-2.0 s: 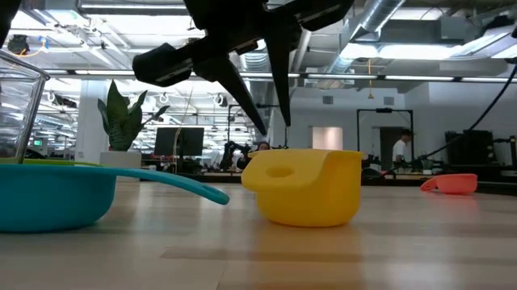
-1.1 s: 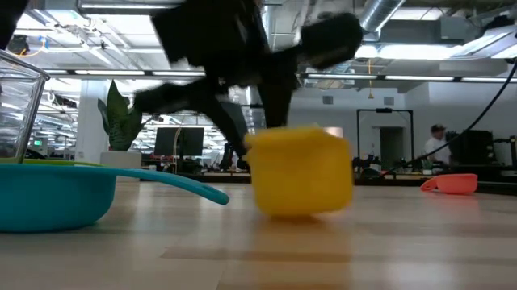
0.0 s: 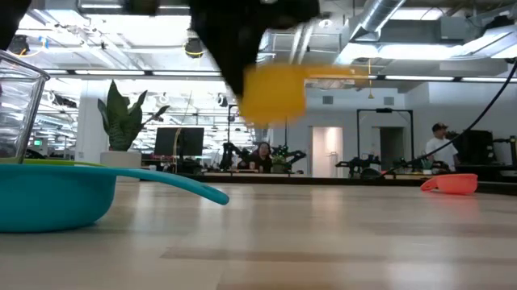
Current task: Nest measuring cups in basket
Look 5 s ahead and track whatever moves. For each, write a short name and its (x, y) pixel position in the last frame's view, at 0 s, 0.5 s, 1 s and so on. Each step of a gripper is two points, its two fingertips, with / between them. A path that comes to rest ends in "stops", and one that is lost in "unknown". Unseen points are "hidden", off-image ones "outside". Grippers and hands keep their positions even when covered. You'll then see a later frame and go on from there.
yellow measuring cup: (280, 92) hidden (47, 0) (4, 32) hidden hidden hidden hidden hidden hidden hidden
robot's left gripper: (240, 96)/(239, 96) outside outside outside outside outside outside outside outside outside outside
robot's right gripper: outside (455, 39)/(455, 42) outside (308, 6)/(309, 9) (310, 3)/(311, 6) (315, 1)/(316, 5) (323, 16)/(324, 19) stops

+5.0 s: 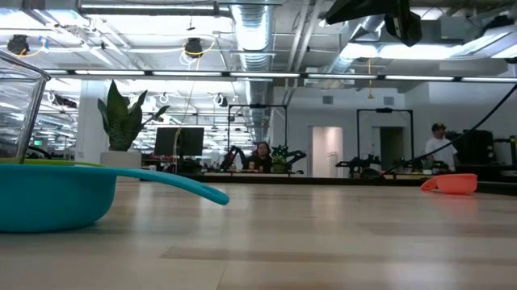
coral measuring cup: (452, 184) (452, 184) (452, 184) (452, 184) (452, 184) (452, 184) (452, 184) (452, 184) (452, 184) (384, 184) (328, 185)
robot's left gripper: outside outside outside outside outside outside outside (204, 73)/(205, 73) (225, 101)/(226, 101) (228, 99)/(229, 99) (224, 102)/(226, 102)
robot's right gripper: (325, 17)/(326, 21) (326, 21)/(328, 24) (326, 21)/(328, 24) (326, 21)/(328, 24) (326, 21)/(328, 24) (317, 13)/(318, 17) (306, 51)/(307, 52) (405, 124)/(406, 124) (451, 162)/(452, 162) (394, 178)/(396, 179) (330, 63)/(331, 65)

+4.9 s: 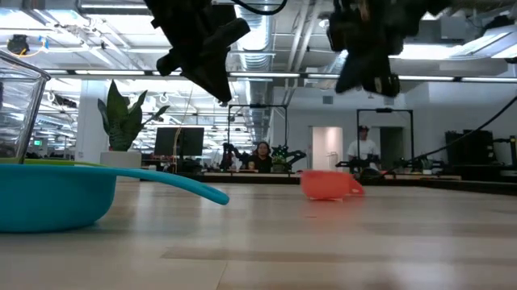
green measuring cup: (42, 176) (42, 176) (42, 176) (60, 174) (78, 173) (104, 173) (143, 176) (181, 179) stops
robot's left gripper: (227, 100)/(229, 100) (142, 124)/(142, 124) (64, 123)/(64, 123) (35, 151)/(35, 151) (51, 174)/(51, 174) (151, 179)/(151, 179) (189, 141)/(189, 141) (214, 132)/(215, 132) (202, 142)/(210, 141) (163, 152)/(183, 152) (147, 179)/(168, 185)
robot's right gripper: (335, 88)/(336, 90) outside outside outside outside outside outside outside/(343, 2) (350, 8)/(350, 10) (362, 28)/(363, 29) (363, 36)/(363, 37)

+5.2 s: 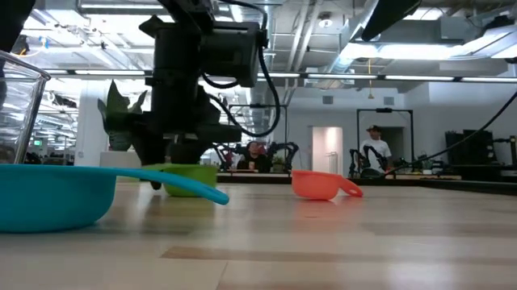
green measuring cup: (187, 179) (197, 178) (205, 171) (213, 164) (218, 164) (226, 180) (230, 183) stops
robot's left gripper: (157, 192)/(176, 198) (184, 185)/(184, 185) (174, 143)/(174, 143) (190, 158)/(190, 158) (197, 175)/(201, 175) (189, 174)/(210, 173) (189, 134)/(209, 131) (136, 141)/(148, 147) (137, 154)/(149, 160) (157, 172)/(171, 174) (163, 164)/(176, 162)
robot's right gripper: (364, 38)/(364, 39) (364, 38)/(364, 39) (364, 38)/(364, 38) (359, 34)/(360, 35) (353, 28)/(353, 28) (353, 28)/(353, 29) (353, 28)/(353, 29) (353, 30)/(353, 31) (352, 31)/(352, 32) stops

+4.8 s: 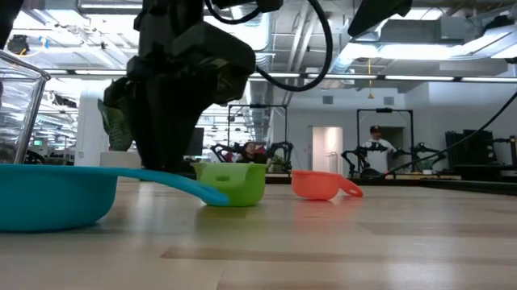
green measuring cup: (232, 184) (230, 184) (230, 184) (231, 183) (232, 183) (233, 183) (233, 183) (233, 183) (222, 181) (171, 110) (118, 8)
robot's left gripper: (156, 174)/(170, 173) (144, 151)/(155, 153) (166, 153)/(187, 149) (154, 170)/(176, 168) (173, 198)/(199, 196) (180, 178)/(206, 170) (236, 93)/(238, 86) (226, 146)/(219, 146) (211, 194)/(203, 199) (208, 100)/(208, 100) outside
robot's right gripper: (349, 33)/(350, 34) (349, 33)/(350, 34) (351, 35)/(352, 36) (357, 40)/(358, 40) (358, 40)/(358, 41) (358, 42)/(358, 42) (363, 43)/(363, 44) stops

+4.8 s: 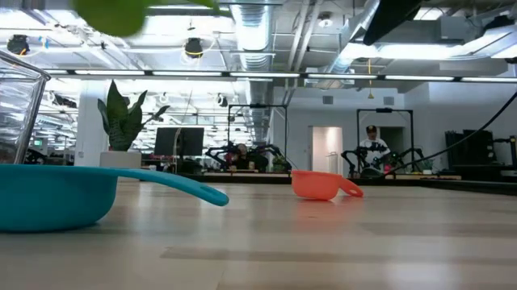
robot's right gripper: (366, 42)/(366, 43) (366, 42)/(366, 43) (342, 27)/(343, 29) (330, 19)/(331, 20) (330, 19)/(331, 21) (330, 19)/(331, 21) (331, 26)/(332, 27) (333, 32)/(334, 34) (334, 33)/(335, 35) (337, 36)/(338, 38) (346, 45)/(347, 46)

